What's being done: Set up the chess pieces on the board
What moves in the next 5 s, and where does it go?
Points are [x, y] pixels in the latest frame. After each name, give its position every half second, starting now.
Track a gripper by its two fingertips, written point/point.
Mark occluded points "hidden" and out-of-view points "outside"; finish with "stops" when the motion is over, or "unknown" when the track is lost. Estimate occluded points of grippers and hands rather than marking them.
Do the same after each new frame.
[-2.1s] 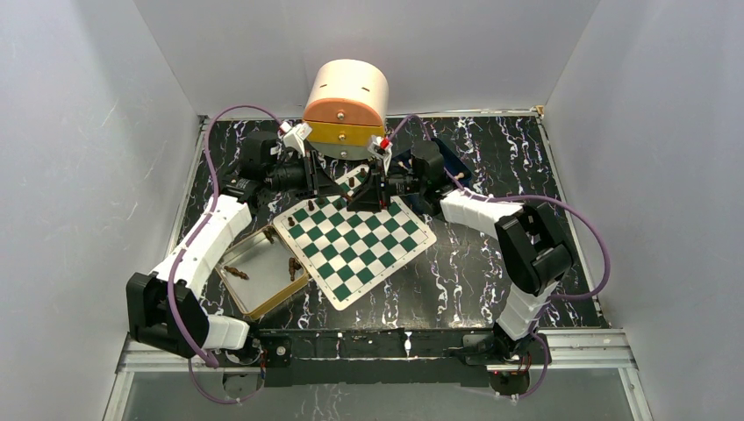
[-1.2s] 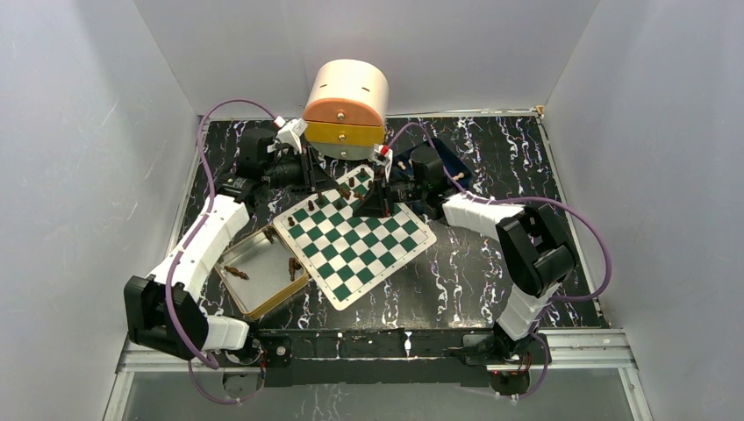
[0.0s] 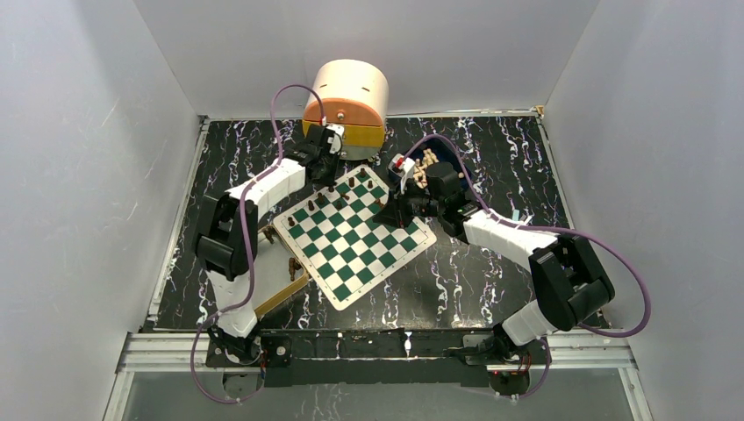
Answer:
robot's left gripper: [327, 179]/[331, 180] [328, 182]/[332, 183] [328, 185]/[332, 186] [325, 185]/[334, 187] [328, 166]/[338, 169] [356, 200]/[356, 219] [370, 214]/[366, 234] [370, 215]/[365, 236] [368, 218]/[364, 232] [363, 221]/[362, 226] [361, 218]/[362, 223]
robot's right gripper: [373, 218]/[374, 216] [373, 217]/[375, 215] [374, 217]/[375, 215] [374, 217]/[376, 215] [373, 222]/[375, 220] [371, 233]/[372, 232] [366, 234]/[367, 233] [363, 240]/[364, 239] [361, 241]/[361, 240] [361, 240]/[362, 239] [364, 227]/[369, 223]

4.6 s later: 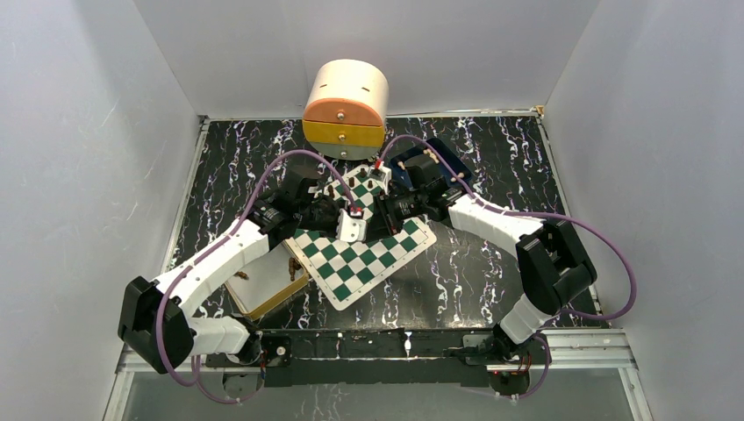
robot's left gripper: [362, 222]/[361, 227] [361, 218]/[362, 223] [370, 200]/[372, 205] [369, 197]/[373, 206] [337, 198]/[355, 231] [302, 212]/[325, 244] [286, 206]/[314, 236] stops
robot's right gripper: [361, 239]/[362, 238] [367, 221]/[373, 217] [370, 199]/[373, 198] [371, 197]/[372, 196] [371, 176]/[373, 176] [362, 179]/[364, 178] [358, 189]/[360, 188] [360, 190]/[362, 189] [358, 190]/[362, 188] [357, 191]/[364, 187] [352, 188]/[360, 183]

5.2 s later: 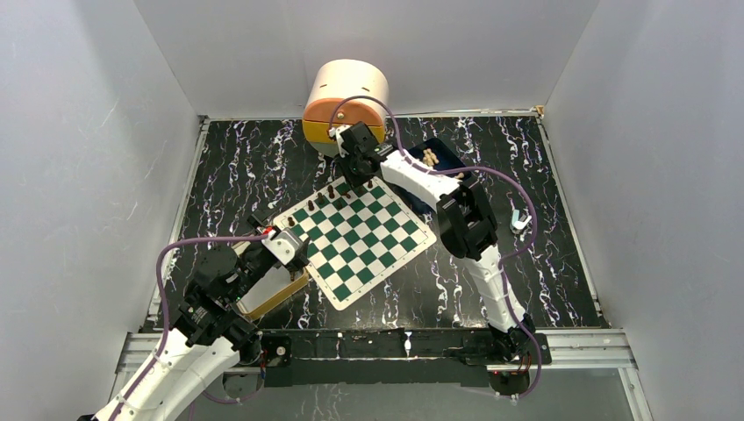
robot's left gripper: [283, 206]/[311, 235] [283, 207]/[311, 235] [283, 207]/[311, 236] [283, 207]/[311, 236] [283, 207]/[311, 236] [284, 207]/[312, 236] [284, 205]/[313, 234] [324, 219]/[339, 249] [347, 229]/[346, 254] [352, 232]/[349, 250] [351, 234]/[350, 243]
robot's right gripper: [348, 186]/[356, 182] [339, 189]/[345, 184] [341, 191]/[346, 186] [342, 196]/[347, 192] [343, 195]/[348, 190] [344, 197]/[349, 193] [345, 197]/[348, 194] [354, 196]/[356, 194] [357, 233]/[359, 231] [349, 238]/[350, 237] [349, 240]/[350, 238]

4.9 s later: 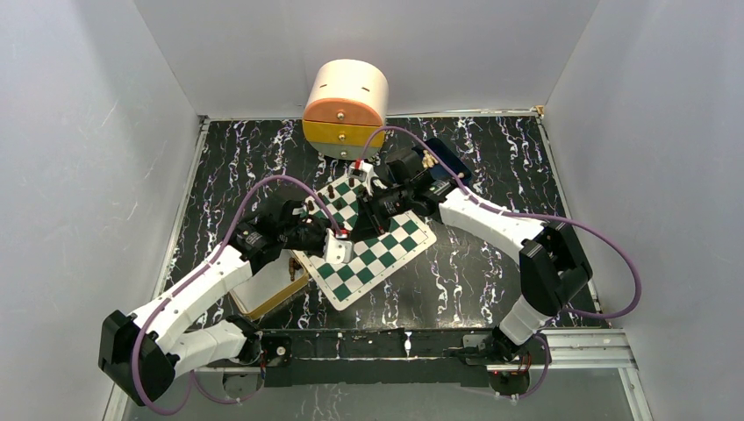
robot's left gripper: [352, 234]/[350, 244] [350, 229]/[350, 235] [348, 217]/[349, 222] [350, 211]/[353, 216] [353, 202]/[356, 207] [353, 202]/[357, 207] [353, 200]/[356, 204] [354, 198]/[357, 203] [340, 201]/[353, 218] [312, 210]/[335, 240] [280, 210]/[311, 237]
robot's right gripper: [349, 240]/[350, 238] [350, 233]/[351, 232] [357, 221]/[360, 220] [355, 206]/[360, 205] [356, 201]/[362, 202] [357, 198]/[359, 200] [357, 198]/[359, 199] [357, 197]/[358, 198] [360, 197]/[361, 197] [360, 169]/[362, 169] [345, 190]/[347, 188]

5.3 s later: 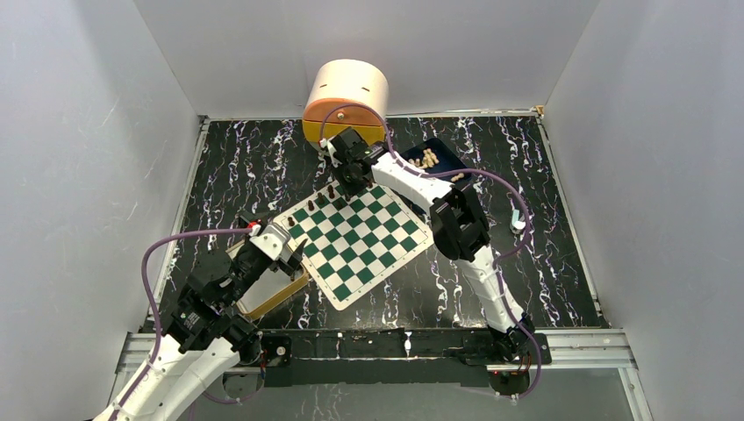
robot's left gripper: [277, 211]/[308, 236] [277, 211]/[308, 237] [279, 212]/[309, 238] [279, 212]/[309, 238] [279, 212]/[309, 238] [272, 210]/[307, 224] [266, 233]/[296, 224] [269, 255]/[276, 249] [282, 264]/[289, 256] [284, 271]/[291, 263] [271, 272]/[277, 265]
robot's right gripper: [347, 196]/[350, 195] [350, 197]/[352, 196] [350, 198]/[352, 196] [349, 196]/[351, 194] [348, 199]/[354, 194] [342, 200]/[358, 188] [345, 196]/[370, 180] [357, 207]/[382, 191] stops

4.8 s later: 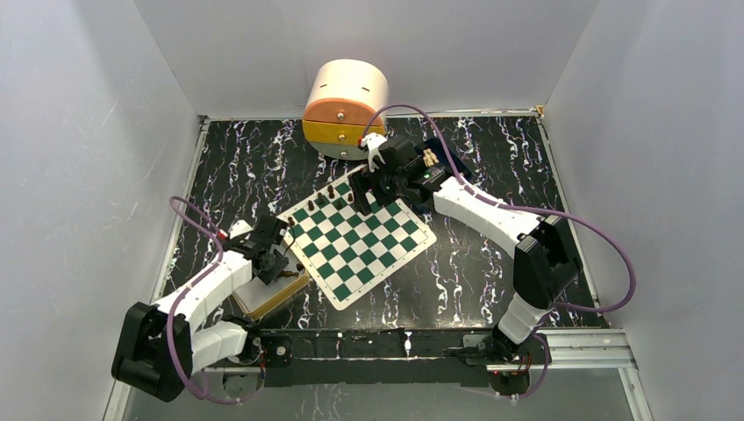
tall brown chess piece: [287, 274] [286, 271] [286, 274] [280, 257] [277, 244] [285, 240] [290, 240] stops
robot's left gripper: [272, 274]/[278, 267] [271, 272]/[278, 265] [274, 271]/[277, 266] [267, 253]/[270, 249] [260, 237]/[264, 233] [273, 234]/[275, 230] [279, 234]/[281, 230] stops
robot's right gripper: [355, 207]/[380, 191] [355, 207]/[380, 191] [355, 206]/[380, 191] [353, 200]/[379, 187] [331, 214]/[343, 207] [317, 244]/[321, 220] [306, 250]/[306, 230] [302, 252]/[301, 239] [299, 250]/[299, 238] stops

